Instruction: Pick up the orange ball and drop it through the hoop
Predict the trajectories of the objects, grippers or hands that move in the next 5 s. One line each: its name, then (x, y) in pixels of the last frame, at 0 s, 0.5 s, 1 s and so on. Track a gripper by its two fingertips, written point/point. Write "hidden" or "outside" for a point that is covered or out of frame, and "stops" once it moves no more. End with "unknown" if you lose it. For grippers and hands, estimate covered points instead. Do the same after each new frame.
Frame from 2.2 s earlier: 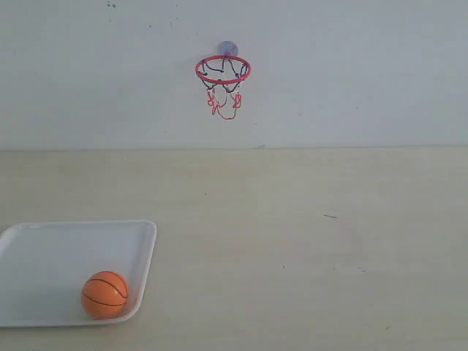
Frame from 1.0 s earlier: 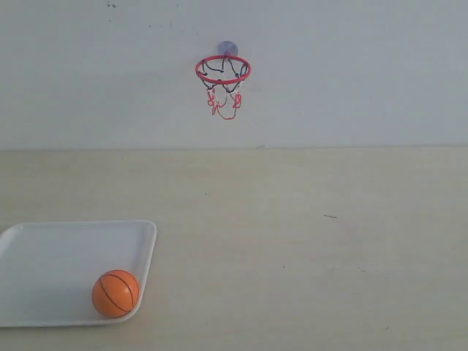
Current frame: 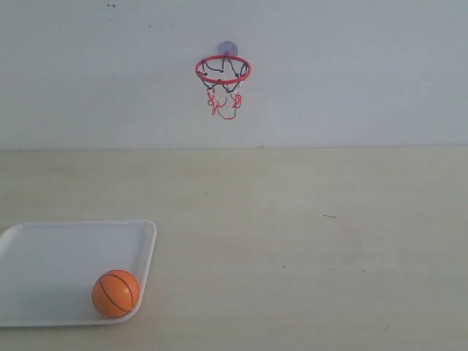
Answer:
orange toy basketball: (116, 293) (116, 293) (116, 293) (116, 293) (116, 293) (116, 253) (116, 152) (117, 51) (182, 21) (192, 27) (205, 42)
robot's left gripper: outside (34, 264)/(36, 264) (82, 277)/(85, 278) (70, 322)/(101, 338) (59, 302)/(112, 324) (67, 312)/(118, 334) (76, 313)/(109, 324) (69, 48)/(105, 57) (139, 22)/(162, 16) (155, 41)/(172, 33) (169, 50)/(184, 47)

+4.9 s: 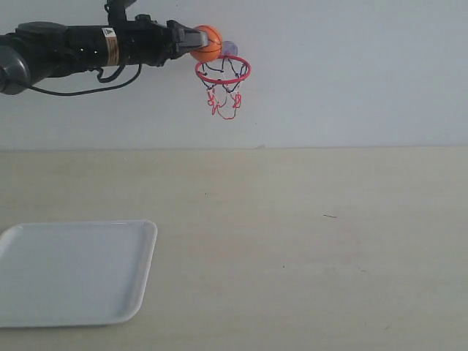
orange toy basketball: (205, 43) (208, 38) (219, 49) (215, 58) (211, 58) (216, 59) (242, 137) (263, 143) (250, 155) (235, 166) (223, 175)
robot's left gripper: (170, 55)/(185, 50) (174, 46)/(191, 49) (184, 55)/(201, 62) (182, 66)/(200, 73) (178, 64)/(196, 71) (180, 65)/(200, 73) (187, 59)/(193, 61) (147, 42)/(148, 42) (142, 149)/(142, 149) (80, 211)/(81, 213) outside

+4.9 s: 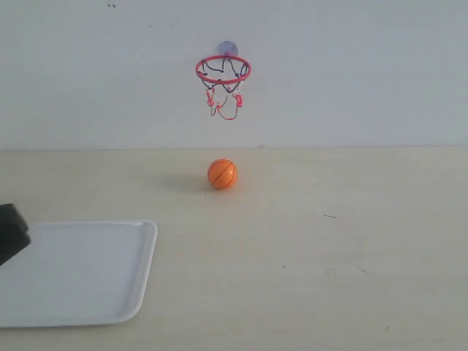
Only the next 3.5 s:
orange toy basketball: (222, 174) (224, 177) (239, 174) (254, 171) (260, 167) (265, 168) (262, 170) (257, 172)

